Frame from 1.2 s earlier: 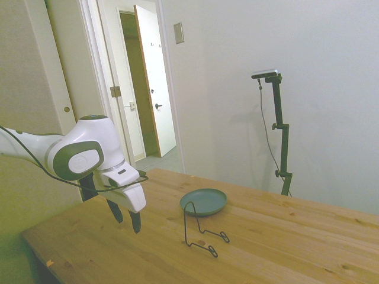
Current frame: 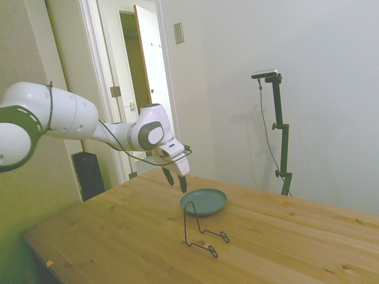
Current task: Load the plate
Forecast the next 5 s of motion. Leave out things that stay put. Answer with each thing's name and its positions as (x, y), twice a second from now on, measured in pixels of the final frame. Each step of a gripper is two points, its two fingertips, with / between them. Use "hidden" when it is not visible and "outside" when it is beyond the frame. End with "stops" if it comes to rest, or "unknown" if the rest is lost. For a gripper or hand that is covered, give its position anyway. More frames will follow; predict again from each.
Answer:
green plate: (203, 202) (203, 202) (203, 202) (203, 202) (203, 202) (203, 202) (204, 202) (201, 205) (198, 200) (191, 182) (189, 165)
gripper: (184, 189)/(173, 183) (189, 191)/(178, 185) (188, 190)/(178, 187) (192, 194)/(182, 193) (192, 197)/(183, 196) (191, 198)/(183, 196) (189, 198)/(185, 197) (188, 197)/(187, 196) (186, 190)/(186, 190) (181, 165)/(181, 165) (179, 137)/(179, 137)

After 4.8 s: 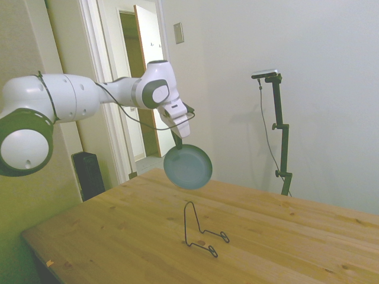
green plate: (188, 167) (191, 162) (192, 162) (189, 171) (189, 174) (193, 182) (195, 191) (198, 201) (199, 208) (199, 212) (200, 215)
gripper: (180, 148)/(180, 148) (181, 131)/(181, 131) (185, 136)/(185, 136) (186, 143)/(186, 143) (191, 140)/(191, 140) (197, 151)/(197, 151) (204, 160)/(204, 160) (202, 168)/(202, 168) (200, 175)/(200, 175) (200, 179)/(200, 179) (201, 184)/(199, 177)

